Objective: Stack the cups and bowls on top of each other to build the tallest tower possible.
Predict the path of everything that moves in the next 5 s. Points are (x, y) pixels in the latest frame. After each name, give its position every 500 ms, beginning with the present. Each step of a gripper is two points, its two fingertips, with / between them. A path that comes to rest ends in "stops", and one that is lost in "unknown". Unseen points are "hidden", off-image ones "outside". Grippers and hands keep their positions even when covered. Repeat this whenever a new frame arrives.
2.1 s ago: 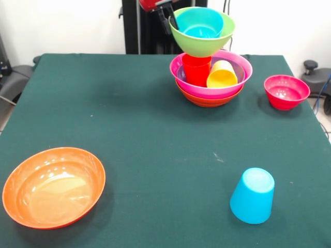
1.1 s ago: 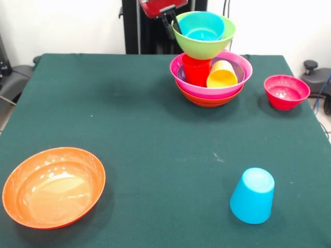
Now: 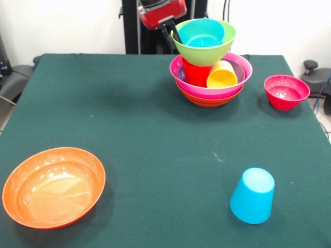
green bowl: (204, 42) (204, 42) (203, 41) (202, 41) (200, 40) (189, 37) (180, 35) (180, 35) (186, 35) (198, 35) (203, 36)
small blue bowl: (202, 37) (201, 37) (201, 37) (201, 36) (198, 36) (187, 33) (178, 32) (178, 32) (184, 32) (196, 31) (201, 32)
gripper: (179, 47)/(179, 47) (178, 47)/(178, 47) (178, 47)/(178, 47) (177, 47)/(177, 47) (176, 46)/(176, 46) (165, 41)/(165, 41) (153, 34)/(153, 34) (154, 34)/(154, 34) (159, 35)/(159, 35) (176, 41)/(176, 41) (182, 41)/(182, 41)

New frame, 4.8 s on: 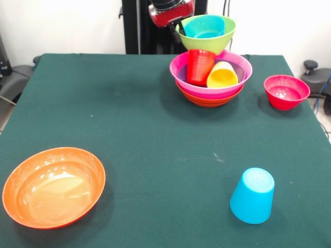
green bowl: (206, 35) (198, 37) (198, 40) (198, 39) (199, 39) (200, 38) (203, 39) (209, 39) (210, 40) (205, 42) (201, 44)
small blue bowl: (204, 32) (196, 33) (195, 37) (196, 36) (197, 36) (198, 35) (201, 36) (207, 37) (208, 38) (203, 39) (199, 40)
gripper: (184, 41)/(184, 41) (176, 40)/(176, 40) (170, 37)/(170, 37) (170, 35)/(170, 35) (171, 35)/(171, 35) (173, 35)/(173, 35) (175, 36)/(175, 36) (184, 38)/(184, 38) (183, 39)/(183, 39) (180, 40)/(180, 40) (173, 43)/(173, 43)

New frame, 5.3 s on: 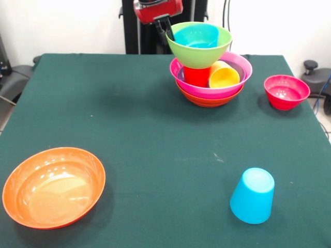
green bowl: (199, 44) (199, 44) (199, 44) (199, 44) (197, 43) (191, 41) (190, 41) (190, 41) (193, 40) stops
gripper: (171, 43)/(171, 43) (171, 43)/(171, 43) (171, 43)/(171, 43) (172, 44)/(172, 44) (172, 44)/(172, 44) (182, 41)/(166, 45) (178, 40)/(162, 44) (174, 38)/(158, 41) (169, 29)/(152, 32) (166, 24)/(150, 27) (165, 23)/(149, 26)

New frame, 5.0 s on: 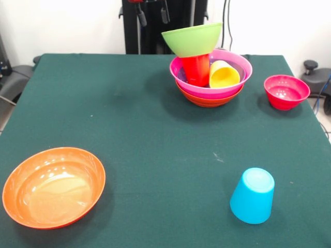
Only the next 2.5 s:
gripper: (165, 23)/(149, 26) (154, 30)/(137, 33) (139, 49)/(121, 56) (121, 71)/(103, 82) (81, 97)/(64, 111) (57, 133)/(40, 148)

